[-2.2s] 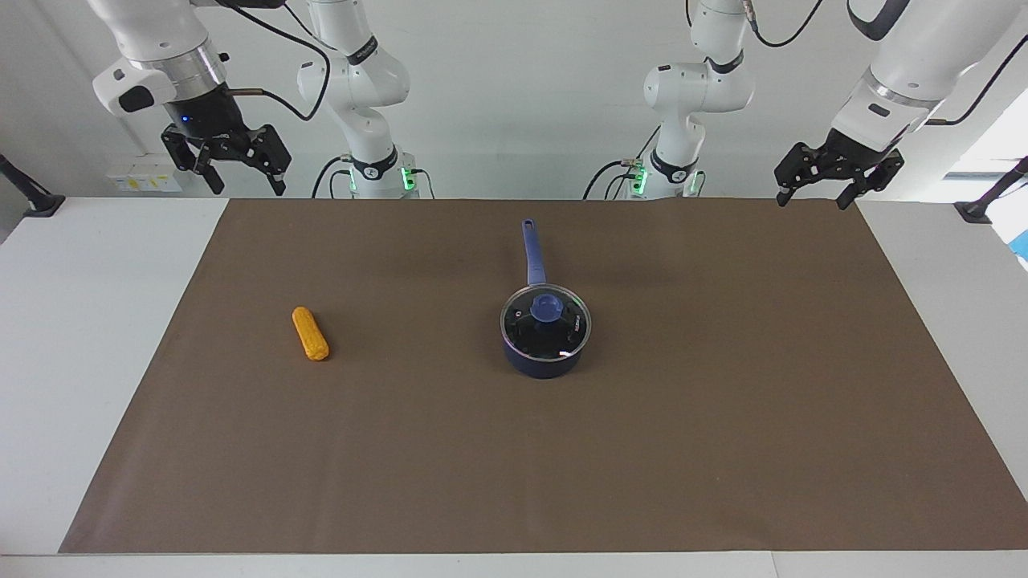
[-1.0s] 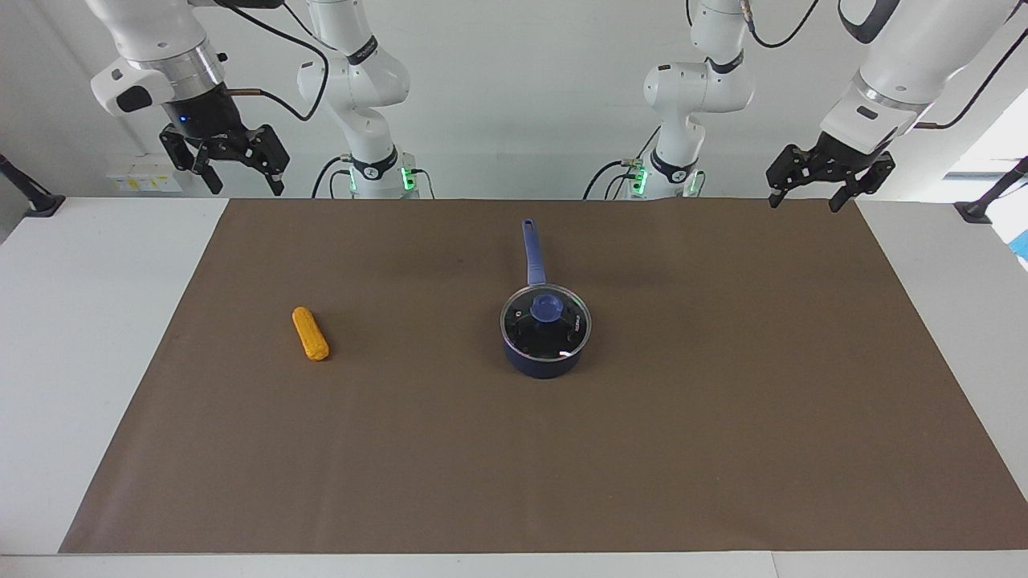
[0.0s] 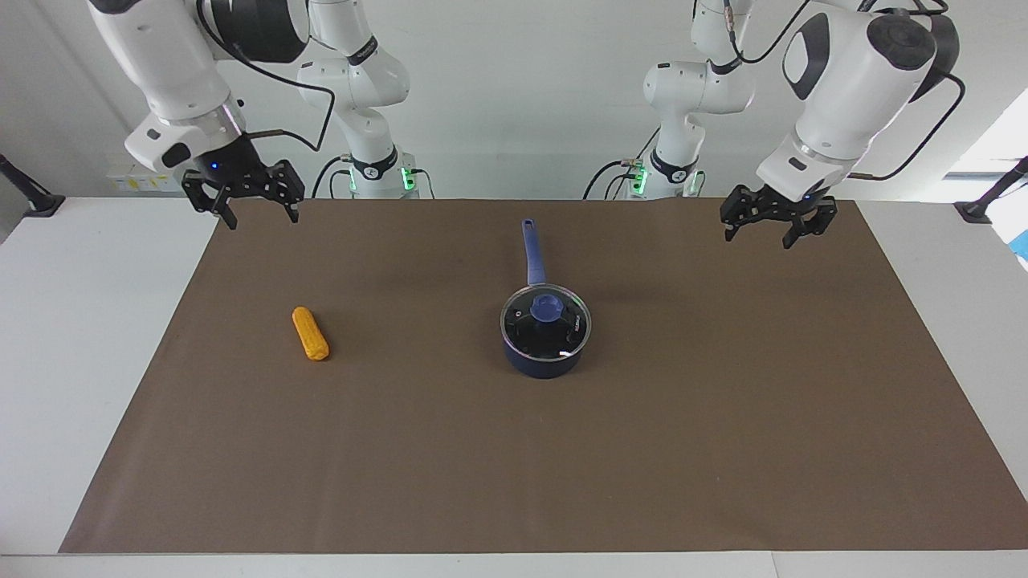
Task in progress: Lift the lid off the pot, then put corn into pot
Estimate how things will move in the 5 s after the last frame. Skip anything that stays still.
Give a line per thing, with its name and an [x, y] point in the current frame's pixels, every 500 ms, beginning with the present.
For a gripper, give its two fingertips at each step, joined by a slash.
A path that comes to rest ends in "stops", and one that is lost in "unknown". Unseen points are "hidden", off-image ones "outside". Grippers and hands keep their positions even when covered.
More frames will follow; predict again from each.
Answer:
yellow corn cob: [310, 334] [310, 334] [310, 334] [309, 335] [307, 339] [308, 340] [308, 340] [306, 340] [295, 329] [325, 303] [423, 293]
glass lid with blue knob: [546, 321] [546, 321] [546, 321] [546, 321] [546, 321] [546, 321] [548, 321] [551, 321] [572, 320] [637, 323] [727, 334]
robot's left gripper: [730, 238]/[784, 245] [659, 278]/[709, 286] [587, 294]/[635, 299] [545, 289]/[593, 292] [531, 308]/[579, 311] [528, 316]/[575, 319] [530, 318]/[564, 320] [533, 318]/[562, 320] [551, 313]/[581, 314] [624, 315]/[657, 318] [722, 330]/[755, 338]
robot's right gripper: [237, 227]/[294, 220] [260, 306]/[309, 284] [277, 340]/[319, 316] [280, 353]/[318, 327] [297, 347]/[316, 334] [302, 346]/[317, 337] [302, 346]/[317, 337] [300, 347]/[315, 337] [285, 331]/[303, 324] [314, 306]/[334, 301] [427, 290]/[446, 287]

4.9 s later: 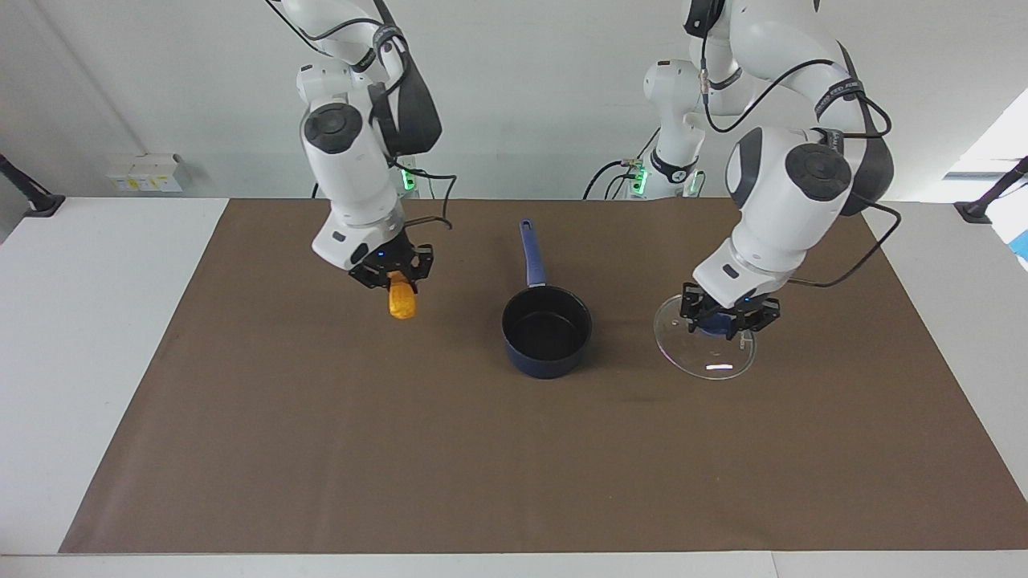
yellow corn cob: [400, 292] [483, 294] [547, 304] [549, 324] [548, 329] stops
glass lid with blue knob: [705, 336] [783, 331] [789, 322] [776, 324] [768, 326] [764, 326] stops
robot's left gripper: [694, 329]/[727, 335] [776, 324]/[809, 335] [784, 314]/[814, 324] [769, 318]/[798, 327] [761, 320]/[788, 329] [756, 321]/[783, 330] [752, 316]/[795, 330] [765, 321]/[812, 334] [767, 307]/[817, 311] [772, 276]/[823, 278] [782, 251]/[835, 252]
robot's right gripper: [395, 294]/[414, 291] [475, 295]/[493, 293] [542, 306]/[560, 305] [542, 326]/[560, 325] [540, 329]/[558, 329] [538, 333]/[557, 332] [530, 330]/[566, 329] [497, 314]/[545, 315] [385, 292]/[439, 297] [310, 231]/[367, 235] [261, 175]/[320, 181]

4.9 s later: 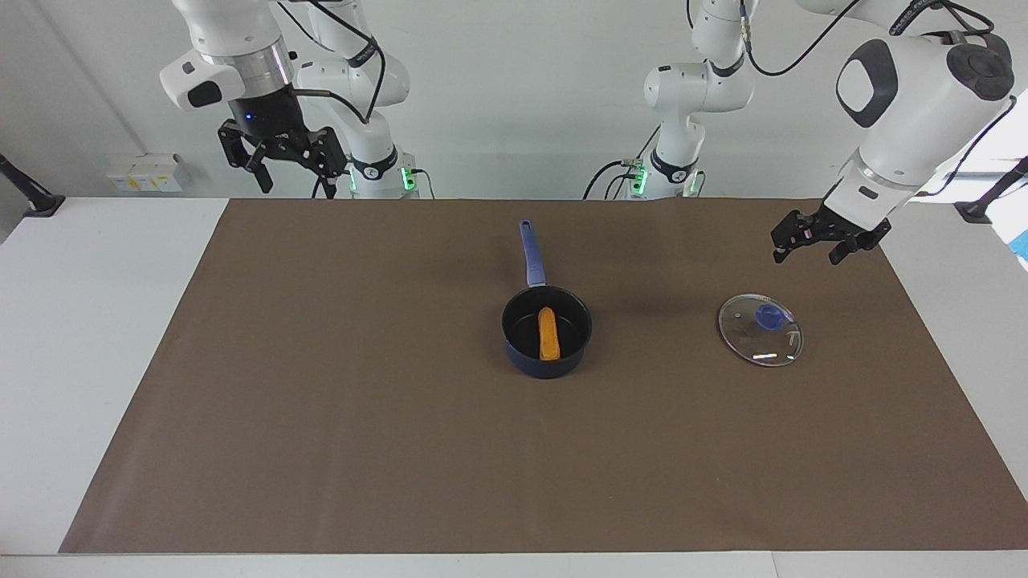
robot's left gripper: [780, 259]/[833, 260] [785, 228]/[839, 230] [789, 215]/[845, 217] stops
robot's right gripper: [270, 190]/[329, 196] [230, 176]/[286, 181] [225, 180]/[283, 181] [214, 179]/[271, 181] stops

